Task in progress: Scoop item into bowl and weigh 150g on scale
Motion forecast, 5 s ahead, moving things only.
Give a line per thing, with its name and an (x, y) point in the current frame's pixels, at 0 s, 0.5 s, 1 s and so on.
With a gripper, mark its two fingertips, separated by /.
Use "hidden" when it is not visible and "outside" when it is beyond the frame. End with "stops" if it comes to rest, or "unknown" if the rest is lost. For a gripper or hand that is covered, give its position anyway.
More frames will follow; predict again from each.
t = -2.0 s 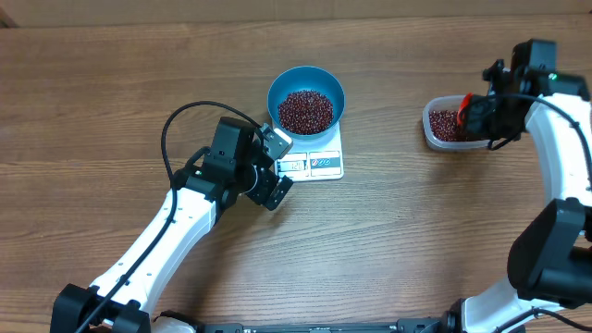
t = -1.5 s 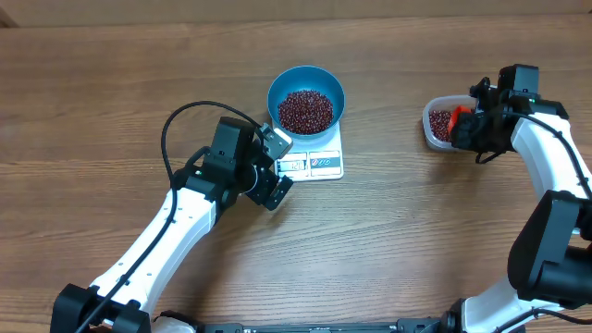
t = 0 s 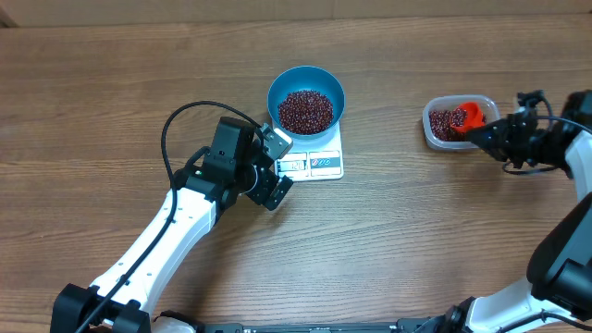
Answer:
red measuring scoop: (470, 118) (450, 112) (368, 92) (325, 87) hidden hidden hidden (403, 64) (461, 105) (465, 116) (469, 117)
robot's right gripper: (469, 136)/(469, 136) (449, 128)/(449, 128) (366, 101)/(366, 101) (331, 107)/(331, 107) (329, 108)/(329, 108) (331, 102)/(331, 102) (328, 104)/(328, 104) (428, 92)/(428, 92) (470, 121)/(470, 121) (472, 142)/(472, 142) (483, 137)/(483, 137)

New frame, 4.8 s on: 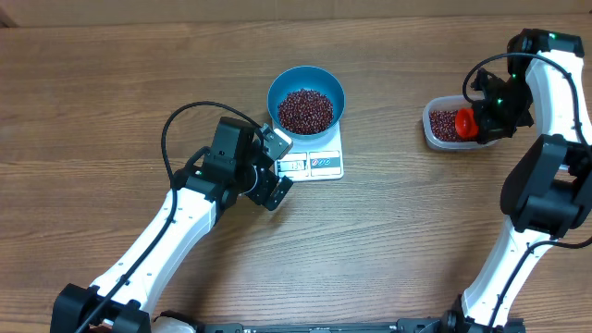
red measuring scoop: (468, 123) (471, 109) (466, 121) hidden (448, 122) (442, 121) (445, 118) (452, 116) (453, 117) (466, 107) (450, 73)
robot's right gripper: (482, 141)/(482, 141) (479, 126)/(479, 126) (480, 126)/(480, 126) (482, 134)/(482, 134) (467, 136)/(467, 136) (445, 135)/(445, 135) (449, 130)/(449, 130) (461, 127)/(461, 127) (465, 130)/(465, 130) (477, 120)/(477, 120) (457, 93)/(457, 93)

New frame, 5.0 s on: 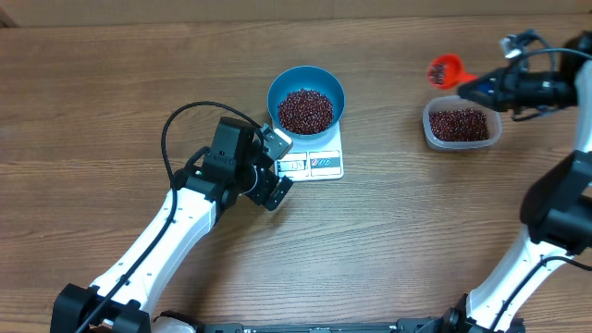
red measuring scoop: (450, 73) (354, 84) (331, 91) (329, 90) hidden hidden hidden hidden hidden hidden (481, 117)
robot's right gripper: (457, 93)/(457, 93) (369, 99)/(369, 99) (342, 105)/(342, 105) (343, 107)/(343, 107) (344, 105)/(344, 105) (343, 105)/(343, 105) (334, 105)/(334, 105) (330, 101)/(330, 101) (369, 81)/(369, 81) (496, 117)/(496, 117) (487, 131)/(487, 131)

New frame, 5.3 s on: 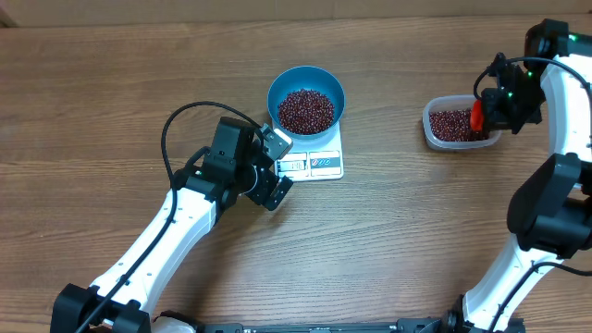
red measuring scoop: (479, 115) (468, 124) (450, 125) (463, 128) (459, 98) (403, 74) (349, 83) (322, 85) (314, 84) stops
robot's right gripper: (485, 128)/(485, 128) (475, 138)/(475, 138) (456, 141)/(456, 141) (470, 142)/(470, 142) (472, 124)/(472, 124) (411, 92)/(411, 92) (354, 100)/(354, 100) (332, 106)/(332, 106) stops

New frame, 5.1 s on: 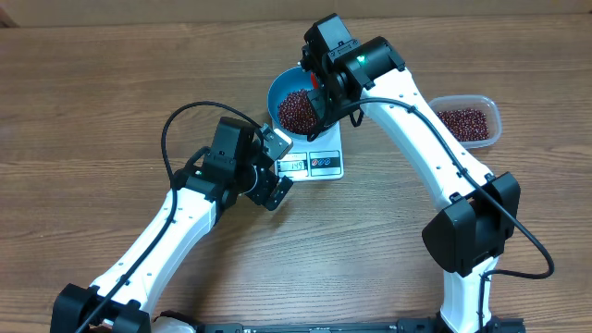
red measuring scoop: (316, 84) hidden hidden hidden (313, 85) (334, 76) (316, 76) (312, 85) (311, 94) (315, 89) (318, 84)
robot's right gripper: (333, 107)/(333, 107) (329, 108)/(329, 108) (328, 108)/(328, 108) (328, 108)/(328, 108) (326, 110)/(326, 110) (343, 94)/(343, 94) (330, 100)/(330, 100) (328, 108)/(328, 108) (329, 112)/(329, 112) (323, 118)/(323, 118) (332, 105)/(332, 105)

